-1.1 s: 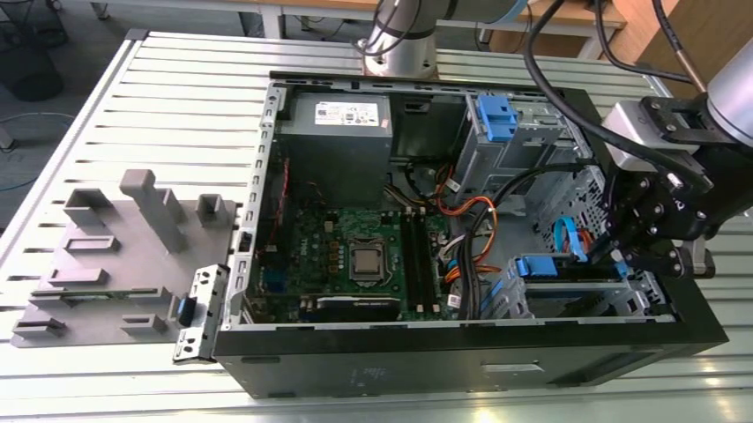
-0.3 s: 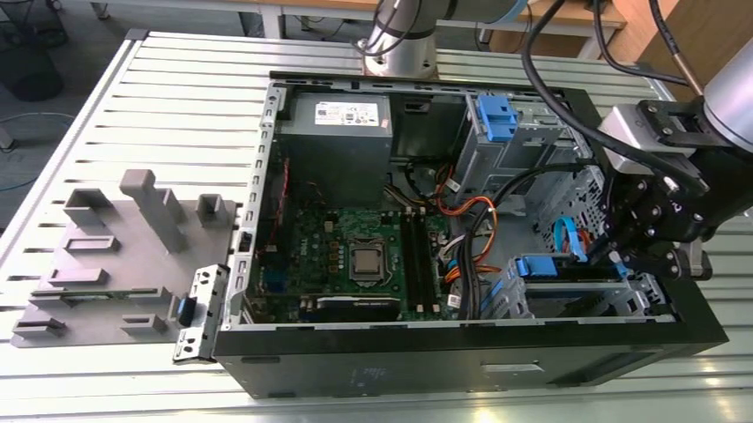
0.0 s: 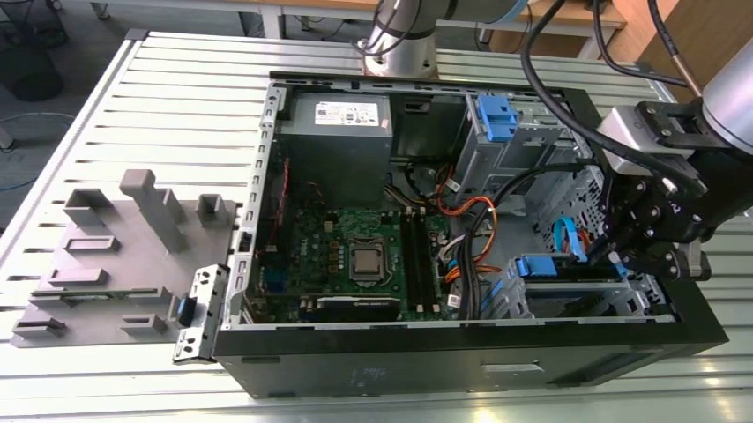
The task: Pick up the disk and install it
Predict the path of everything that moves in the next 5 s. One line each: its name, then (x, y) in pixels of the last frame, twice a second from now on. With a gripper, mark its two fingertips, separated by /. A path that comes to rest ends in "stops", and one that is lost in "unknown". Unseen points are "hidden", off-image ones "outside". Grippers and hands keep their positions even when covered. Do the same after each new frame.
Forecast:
gripper: (598, 257)/(600, 263) (597, 257)/(600, 263) (596, 258)/(599, 264) (596, 258)/(599, 264) (595, 258)/(598, 265) (595, 255)/(600, 268) (598, 252)/(603, 265) (604, 247)/(609, 259) (609, 241)/(615, 254) stops

